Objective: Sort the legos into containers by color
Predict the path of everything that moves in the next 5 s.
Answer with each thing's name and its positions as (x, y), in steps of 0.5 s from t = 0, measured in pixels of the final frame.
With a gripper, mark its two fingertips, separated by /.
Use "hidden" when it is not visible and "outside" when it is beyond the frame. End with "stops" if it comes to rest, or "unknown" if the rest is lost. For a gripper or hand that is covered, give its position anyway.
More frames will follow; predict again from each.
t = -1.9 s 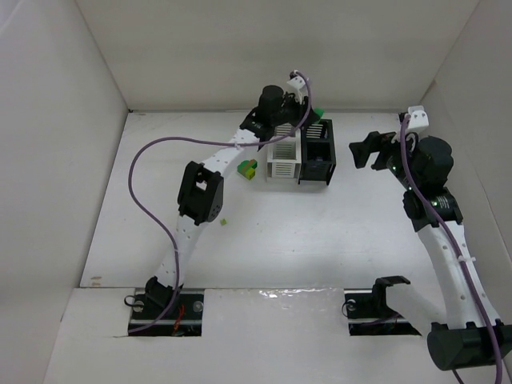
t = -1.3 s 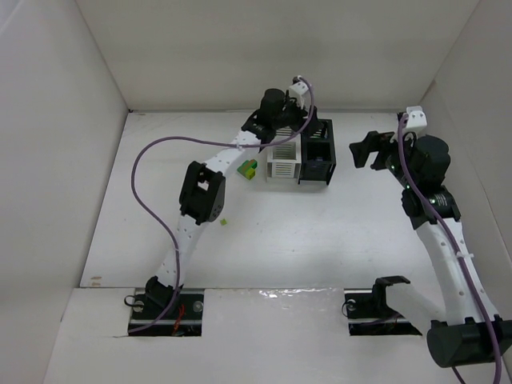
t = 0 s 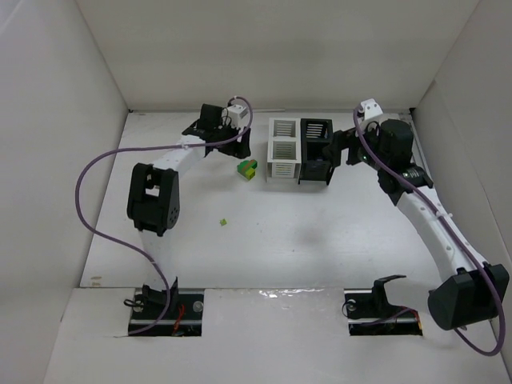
lime lego brick: (250, 174) (250, 174) (250, 174) (250, 174) (250, 174) (250, 174) (237, 175) (235, 152) (240, 138) stops
flat green lego piece: (243, 167) (243, 167) (243, 167) (243, 167) (243, 167) (243, 168) (230, 170) (228, 148) (235, 133) stops
robot's left gripper: (234, 147)/(250, 153) (245, 150)/(260, 158) (247, 154)/(257, 160) (248, 156)/(257, 162) (251, 157)/(259, 163) (251, 161)/(257, 165) (237, 167)/(242, 169) (228, 126)/(234, 128) (233, 125)/(239, 126) (235, 121)/(241, 122) (236, 120)/(242, 121)
robot's right gripper: (324, 148)/(347, 139) (326, 148)/(349, 139) (325, 151)/(349, 141) (325, 151)/(349, 141) (325, 151)/(349, 141) (325, 151)/(349, 141) (321, 153)/(343, 143) (282, 164)/(300, 157) (255, 136)/(271, 135) (241, 141)/(257, 140) (240, 138)/(254, 136)

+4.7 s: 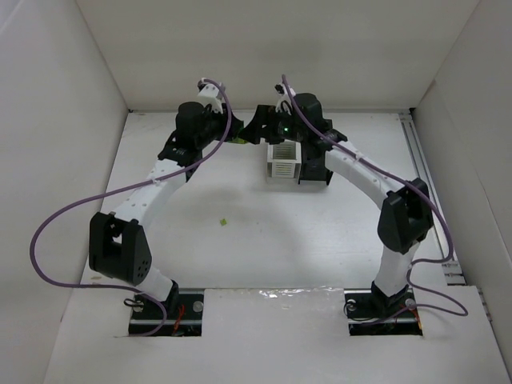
lime lego brick: (242, 139) (243, 140) (251, 145) hidden hidden (281, 157) stops
flat green lego piece: (238, 133) (238, 133) (238, 134) (231, 131) (230, 130) (232, 132) (235, 133) (236, 131) (237, 131) (239, 132) (250, 134)
robot's left gripper: (236, 121)/(242, 122) (237, 120)/(243, 122) (236, 122)/(242, 124) (225, 120)/(232, 121) (226, 120)/(232, 121) (228, 121)/(234, 122) (232, 122)/(238, 122) (234, 119)/(240, 119) (236, 119)/(241, 119) (239, 119)/(245, 120) (231, 118)/(254, 120)
robot's right gripper: (239, 135)/(256, 134) (241, 136)/(249, 134) (245, 141)/(252, 139) (277, 127)/(284, 125) (285, 140)/(292, 138) (275, 151)/(288, 144) (247, 142)/(258, 137) (238, 132)/(251, 131) (234, 137)/(244, 134) (238, 136)/(244, 134) (246, 139)/(251, 137)

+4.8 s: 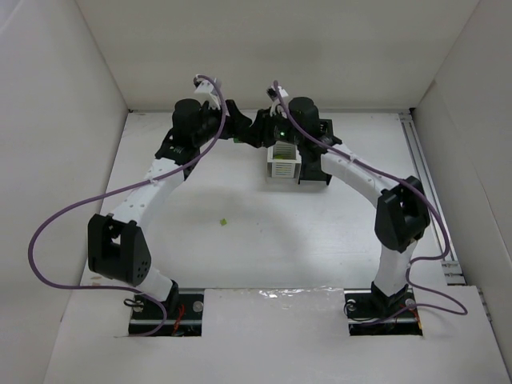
rounded green lego brick: hidden (268, 139) (264, 146) (261, 149) (260, 152) (264, 144) (282, 114) (299, 121) (310, 114) (318, 124) hidden
orange lego plate: hidden (273, 134) (269, 140) (266, 143) (264, 145) (288, 139) (322, 132) (341, 133) (342, 137) (342, 138) (334, 143)
flat green lego piece: (240, 134) (274, 134) (273, 140) (270, 142) (268, 144) (293, 139) (328, 132) (346, 133) (348, 137) (348, 138) (339, 143)
robot's left gripper: (233, 119)/(251, 120) (220, 116)/(235, 123) (246, 142)/(249, 148) (260, 141)/(262, 149) (261, 146)/(261, 149) (254, 150)/(254, 150) (281, 99)/(285, 103) (294, 120)/(300, 123) (310, 106)/(316, 110) (314, 118)/(320, 121) (303, 114)/(323, 124)
robot's right gripper: (240, 137)/(246, 135) (270, 142)/(273, 142) (270, 147)/(271, 146) (266, 152)/(266, 151) (265, 152)/(265, 150) (295, 143)/(296, 142) (325, 138)/(328, 136) (338, 139)/(344, 139) (339, 144)/(346, 143) (339, 145)/(346, 145) (335, 149)/(341, 148)

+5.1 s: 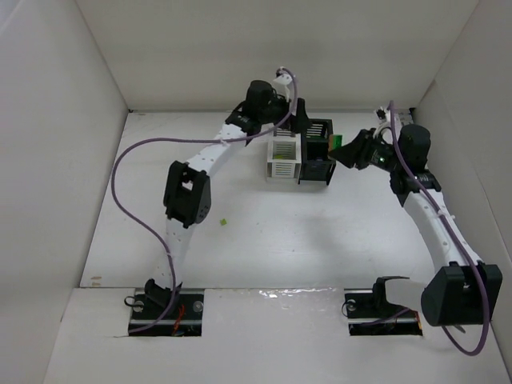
orange lego plate: (331, 145) (298, 161) (283, 166) (277, 166) (273, 164) (271, 162) (272, 161) (273, 161) (275, 163) stops
flat green lego piece: (337, 145) (303, 161) (288, 166) (281, 164) (278, 163) (276, 162) (276, 161) (277, 161) (279, 162) (280, 163) (282, 165)
robot's left gripper: (292, 114)/(312, 123) (261, 120)/(269, 141) (267, 153)/(267, 169) (274, 154)/(271, 170) (276, 155)/(273, 169) (276, 159)/(275, 167) (276, 159)/(275, 166) (278, 160)/(278, 167) stops
robot's right gripper: (329, 152)/(334, 151) (300, 173)/(301, 169) (286, 176)/(286, 170) (280, 174)/(280, 168) (276, 173)/(276, 166) (274, 172)/(275, 164) (274, 171)/(275, 164) (275, 171)/(275, 163) (275, 173)/(276, 163) (278, 170)/(279, 163) (280, 170)/(281, 163)

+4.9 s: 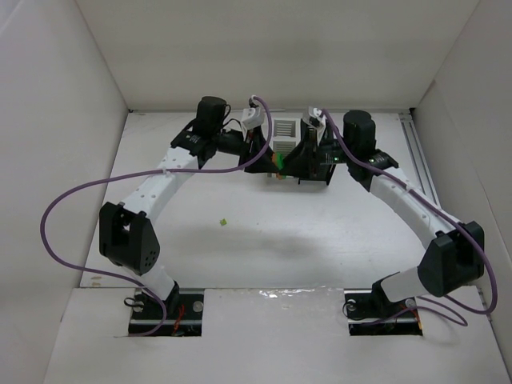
orange lego plate: (276, 165) (273, 162) (268, 157) (264, 140) (257, 134) (258, 129) (275, 116) (283, 118) (287, 126) hidden hidden
flat green lego piece: (281, 165) (295, 163) (306, 145) (309, 126) (313, 122) (313, 134) stops
robot's left gripper: (280, 162)/(279, 169) (274, 157)/(273, 164) (270, 153)/(272, 160) (261, 135)/(266, 142) (255, 129)/(260, 135) (256, 126)/(261, 132) (272, 112)/(278, 116) (283, 113)/(288, 116) (285, 120)/(290, 123) (280, 114)/(291, 122) (224, 116)/(233, 127)
robot's right gripper: (279, 170)/(280, 163) (295, 166)/(297, 159) (304, 150)/(309, 145) (305, 128)/(312, 126) (309, 123)/(316, 122) (308, 123)/(325, 121) (320, 104)/(341, 100) (338, 116)/(360, 114) (337, 118)/(359, 116) (335, 120)/(357, 117) (336, 135)/(358, 129)

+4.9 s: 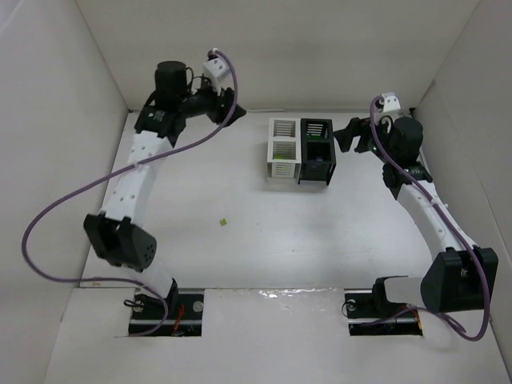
robot's left gripper: (237, 101)/(247, 112) (218, 197)/(224, 207) (225, 213)/(231, 223) (224, 218)/(230, 225) (224, 217)/(229, 225) (220, 217)/(226, 226) (221, 219)/(226, 226) (225, 221)/(228, 226) (228, 222)/(229, 225) (249, 160)/(250, 164) (273, 144)/(275, 147)
robot's right gripper: (335, 131)/(356, 126) (337, 139)/(358, 132) (339, 139)/(361, 132) (338, 140)/(359, 134) (337, 141)/(359, 134) (337, 142)/(358, 135) (337, 143)/(357, 136) (337, 143)/(357, 136) (337, 143)/(357, 136) (335, 143)/(356, 136) (335, 138)/(358, 131)

